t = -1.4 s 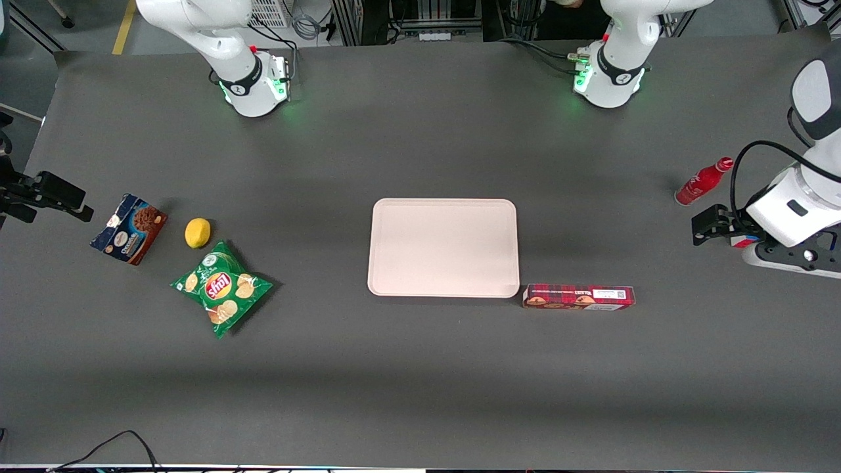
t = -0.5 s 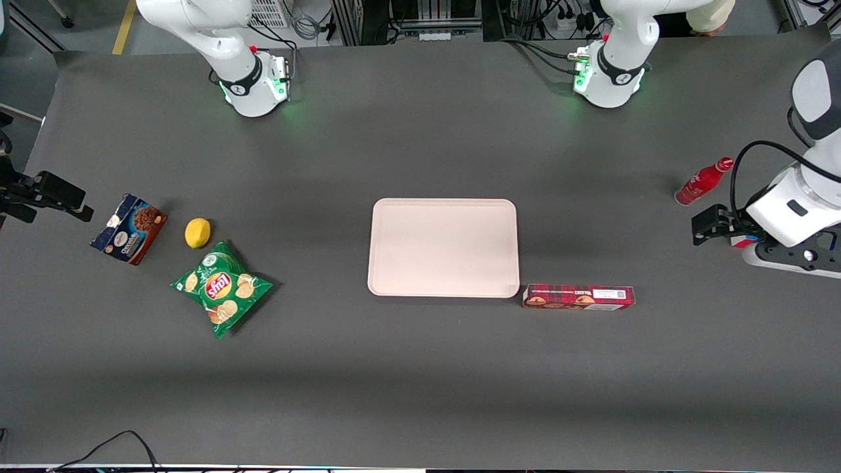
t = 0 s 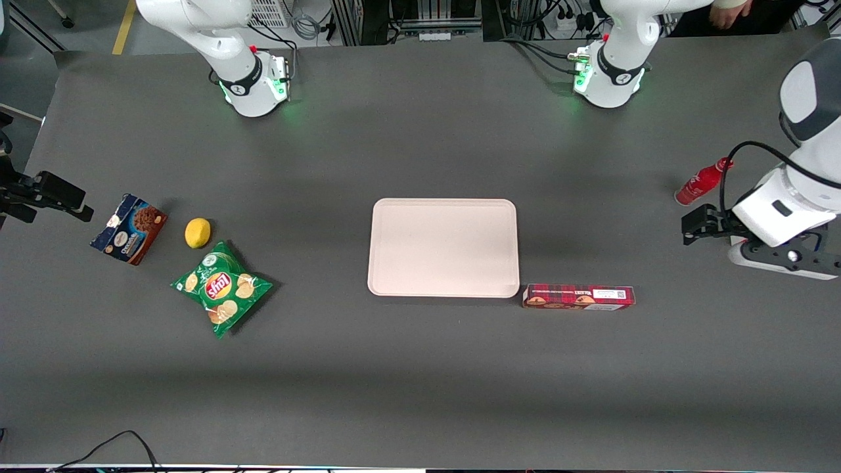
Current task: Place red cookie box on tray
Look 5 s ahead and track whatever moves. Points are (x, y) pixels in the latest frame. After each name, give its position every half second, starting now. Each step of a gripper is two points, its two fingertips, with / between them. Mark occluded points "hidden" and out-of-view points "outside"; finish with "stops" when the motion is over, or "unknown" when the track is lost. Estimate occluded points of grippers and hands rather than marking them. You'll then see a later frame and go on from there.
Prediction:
red cookie box: (578, 297) (578, 297) (578, 297) (578, 297) (578, 297) (578, 297) (578, 297) (578, 297) (578, 297) (587, 304) (634, 293)
gripper: (685, 241)/(739, 250) (656, 257)/(706, 269) (620, 251)/(661, 280) (624, 273)/(639, 316) (603, 270)/(612, 311) (590, 271)/(597, 309) (579, 273)/(586, 310) (575, 277)/(582, 313) (576, 287)/(580, 307) (581, 296)/(584, 311) (628, 285)/(633, 302)

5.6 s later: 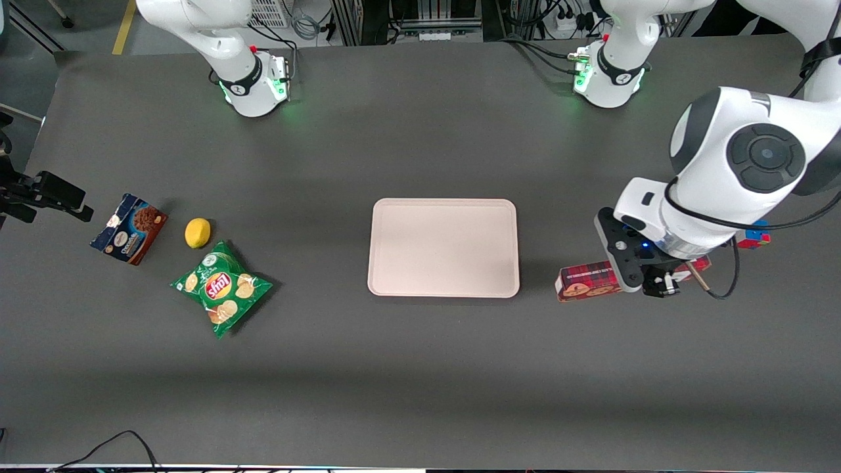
red cookie box: (632, 275) (563, 250) (519, 235) (505, 235) (502, 240) (500, 243) stops
gripper: (625, 264)/(633, 283) (560, 242)/(574, 256) (501, 219)/(519, 224) (487, 223)/(503, 224) (484, 231)/(500, 231) (487, 240)/(502, 239) (488, 244)/(502, 243) (487, 245)/(501, 244) (483, 243)/(506, 242) (477, 242)/(513, 241) (485, 249)/(521, 246)

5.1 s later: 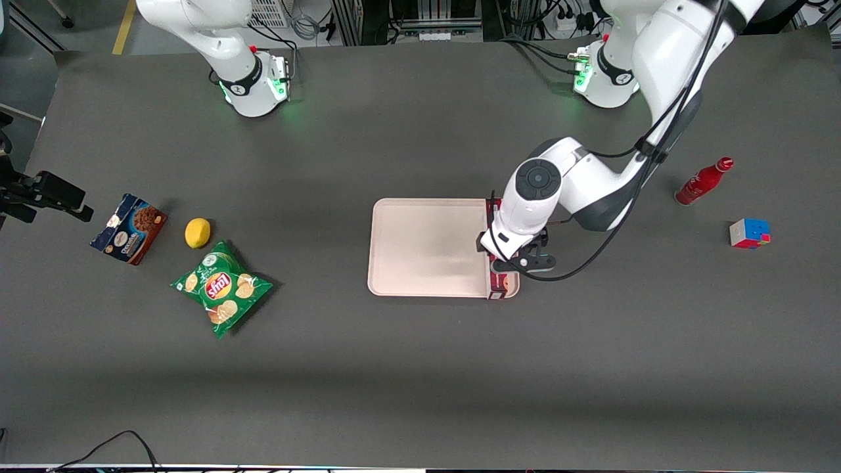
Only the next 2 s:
gripper: (489, 252)/(526, 249) (508, 241)/(552, 241) (573, 224)/(626, 230) (683, 219)/(742, 226) unknown

